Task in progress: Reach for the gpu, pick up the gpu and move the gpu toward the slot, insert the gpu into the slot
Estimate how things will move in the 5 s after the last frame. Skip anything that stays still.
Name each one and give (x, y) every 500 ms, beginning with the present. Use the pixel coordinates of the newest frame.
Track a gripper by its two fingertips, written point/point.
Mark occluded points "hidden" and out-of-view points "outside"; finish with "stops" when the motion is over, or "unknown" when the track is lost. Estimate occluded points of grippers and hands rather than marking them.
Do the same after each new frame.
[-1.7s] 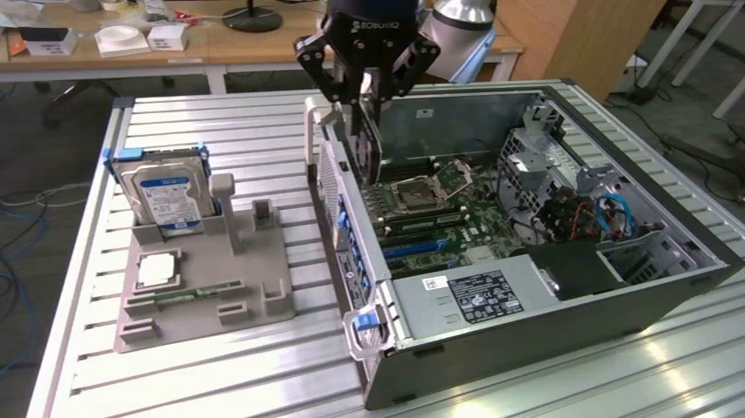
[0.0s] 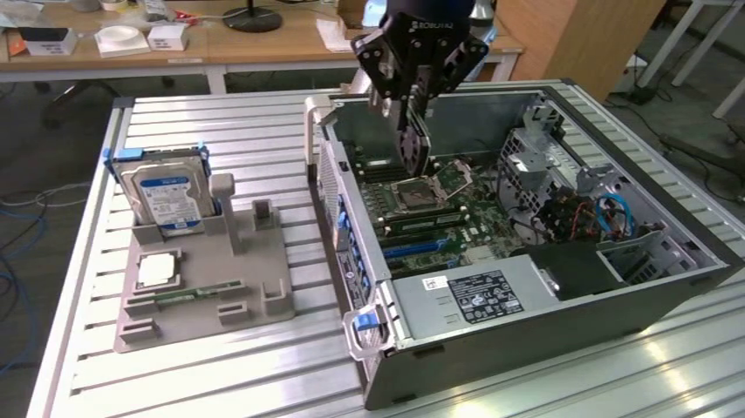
graphics card: (409, 128) (420, 126) (431, 124) (442, 123) (452, 121) (461, 119) stops
gripper: (412, 125)/(399, 127) (425, 124)/(411, 125) (437, 122)/(424, 124) (450, 121)/(437, 122) (461, 120)/(449, 121) (470, 118)/(458, 120) stops

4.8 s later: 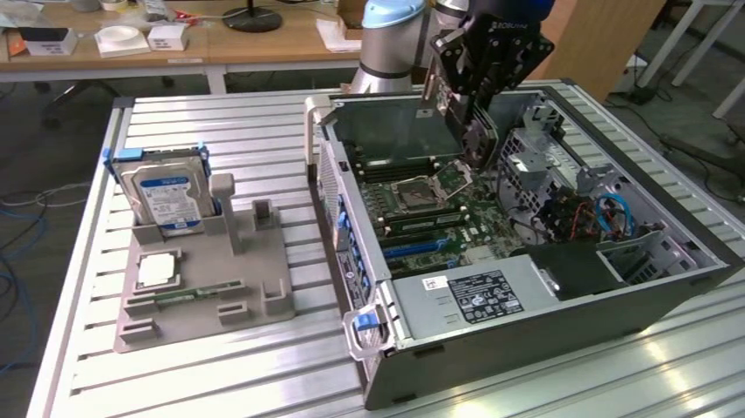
graphics card: (466, 118) (463, 118) (461, 117) (459, 117) (456, 116) (453, 117) (451, 118) (449, 119) stops

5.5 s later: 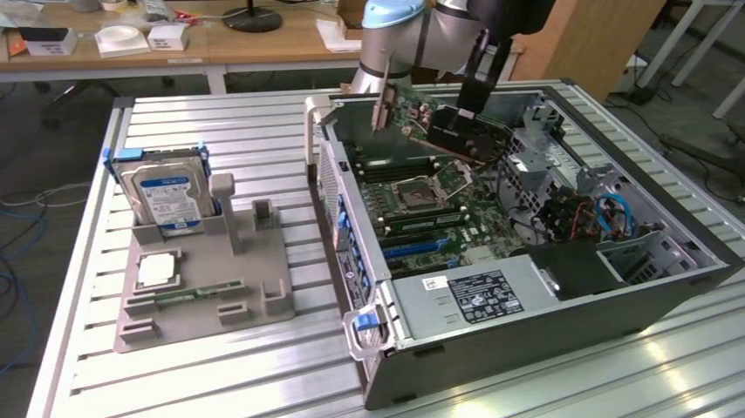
graphics card: (443, 124) (446, 126) (448, 127) (449, 129) (448, 132) (446, 136) (446, 140) (445, 146) (445, 151) (445, 155) (446, 163)
gripper: (462, 124)/(460, 132) (462, 126)/(460, 133) (467, 126)/(466, 134) (469, 127)/(469, 135) (467, 128)/(468, 137) (466, 130)/(468, 139) (465, 132)/(468, 141) (463, 136)/(467, 145) (463, 142)/(468, 150) (463, 147)/(468, 156) (463, 153)/(468, 161)

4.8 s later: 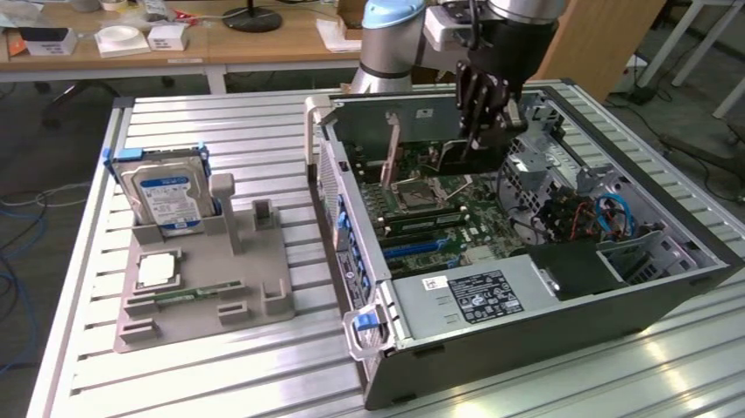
graphics card: (446, 159) (446, 169) (444, 179) (439, 189) (434, 197) (432, 201) (430, 205) (427, 209) (425, 212) stops
gripper: (464, 150)/(469, 159) (462, 157)/(467, 165) (459, 171)/(464, 179) (453, 183)/(458, 192) (451, 188)/(456, 197) (450, 193)/(454, 202) (448, 199)/(453, 208) (449, 203)/(454, 213) (440, 207)/(445, 216) stops

